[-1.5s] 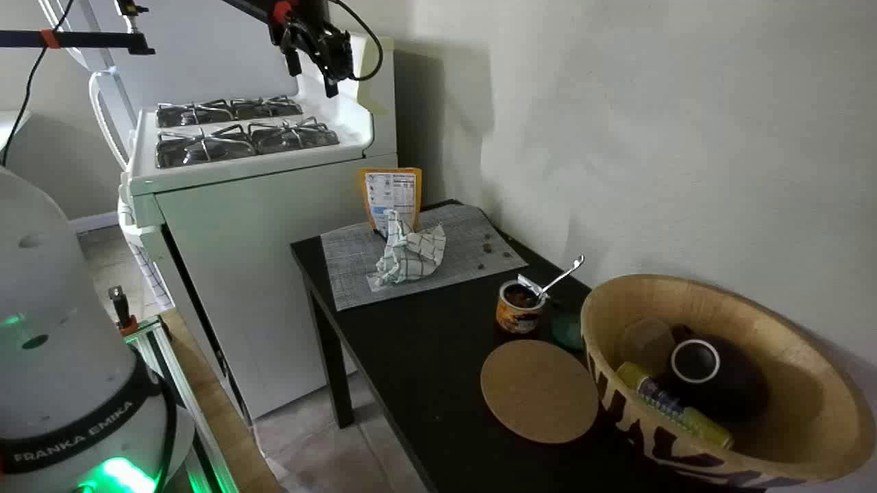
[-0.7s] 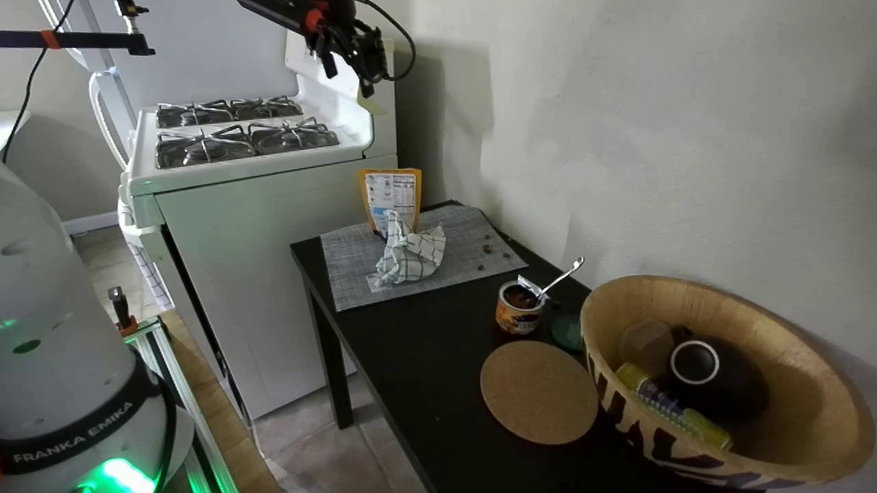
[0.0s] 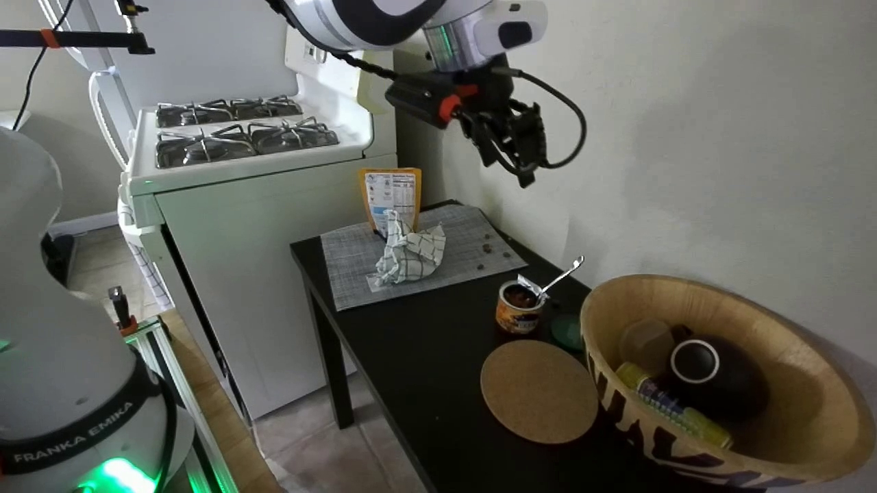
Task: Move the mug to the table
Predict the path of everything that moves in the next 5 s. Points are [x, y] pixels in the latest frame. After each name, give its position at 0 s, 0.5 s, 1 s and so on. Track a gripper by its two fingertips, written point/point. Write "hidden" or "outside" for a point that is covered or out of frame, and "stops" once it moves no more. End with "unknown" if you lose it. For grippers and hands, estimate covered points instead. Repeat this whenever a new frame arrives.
gripper: [528, 184]/[492, 166] [663, 207]/[603, 204] [681, 201]/[617, 203] [710, 315]/[627, 299] [780, 311]/[684, 308] [771, 307]/[680, 307] [724, 330]/[651, 330] [720, 309]/[649, 311] [720, 303]/[649, 306] [717, 309]/[648, 314] [715, 324]/[667, 329]

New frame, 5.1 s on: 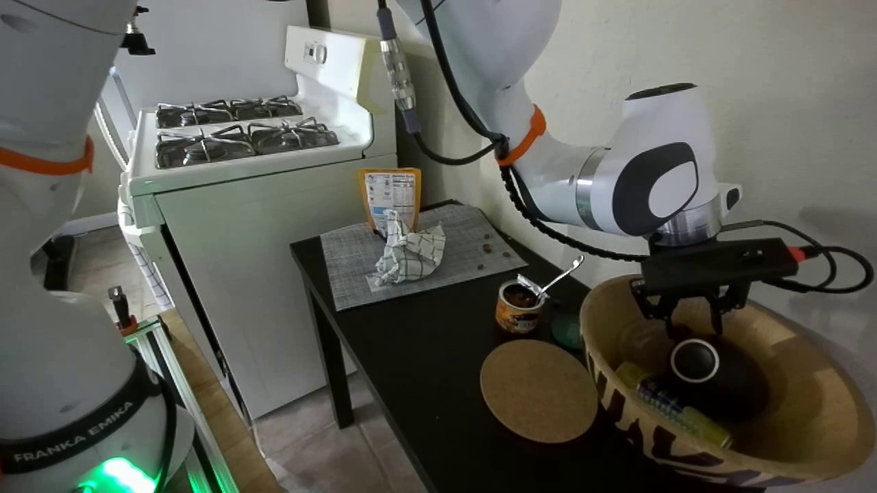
gripper: [716, 330]/[673, 335] [711, 333]/[675, 340] [694, 339]/[677, 342] [697, 338]/[681, 340] [711, 334]/[693, 335] [697, 325]/[679, 325] [704, 331]/[687, 331] [715, 339]/[698, 339] [739, 346]/[688, 349] [723, 343]/[688, 346] [701, 330]/[689, 332]

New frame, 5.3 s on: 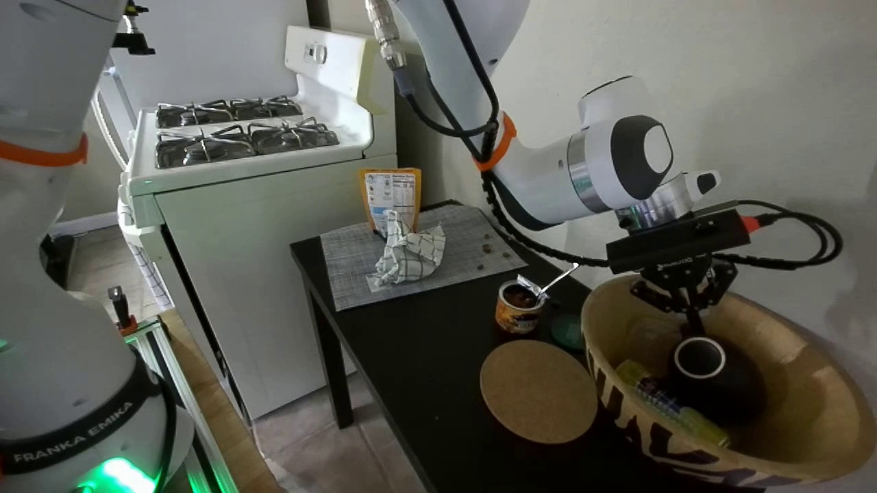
black mug with white ring: [715, 377] [715, 377] [715, 377] [715, 377] [716, 377] [721, 379] [720, 375] [723, 356] [708, 333] [692, 302] [668, 272]
gripper: [700, 330]/[700, 330] [721, 312]/[688, 315] [717, 321]/[649, 325] [719, 328]/[668, 331] [729, 333]/[678, 335] [713, 334]/[694, 335] [711, 332]/[694, 333] [723, 313]/[705, 314] [708, 290]/[690, 291] [689, 261]/[671, 262] [664, 233]/[647, 235]

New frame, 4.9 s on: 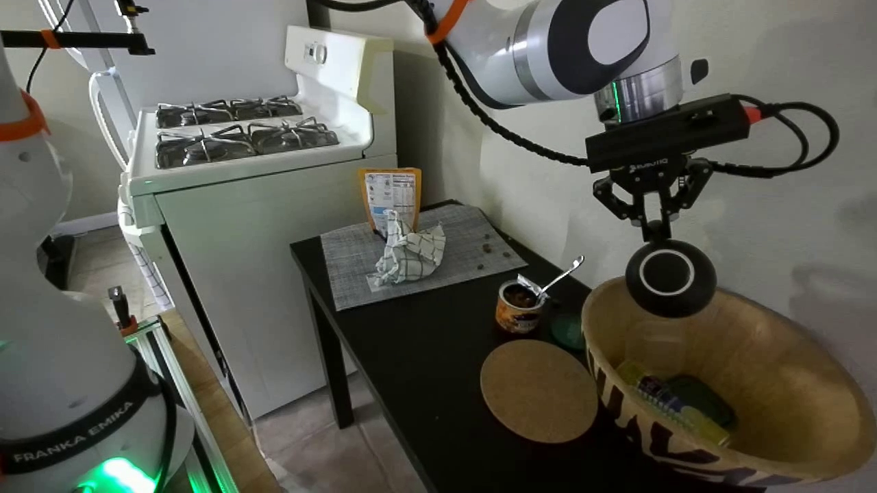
black mug with white ring: [670, 275] [656, 247] [629, 227] [598, 223] [562, 215] [521, 216] [489, 233] [474, 257] [466, 277] [457, 293] [452, 304]
gripper: [666, 236]/[649, 238] [650, 208]/[634, 212] [621, 190]/[606, 194] [588, 188]/[575, 193] [551, 182]/[539, 187] [509, 185]/[499, 190] [478, 203]/[468, 208] [460, 227]/[452, 232] [452, 247]/[444, 252] [445, 263]/[437, 268] [442, 272]/[434, 277]

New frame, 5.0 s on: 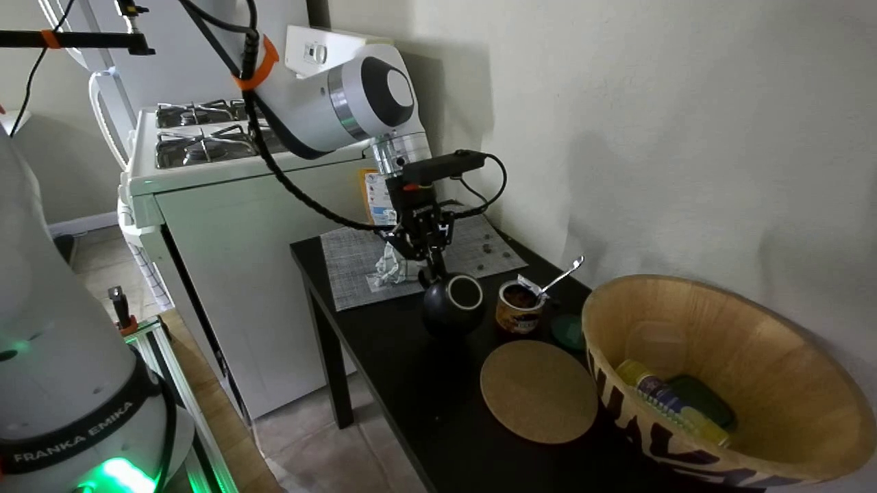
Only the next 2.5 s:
black mug with white ring: [452, 304] [453, 328] [463, 327] [473, 317] [478, 314] [480, 312]
gripper: [442, 272]/[434, 277] [440, 301]/[432, 305] [450, 298]/[441, 302] [460, 287]/[452, 292] [468, 285]/[458, 290] [477, 261]/[450, 277]

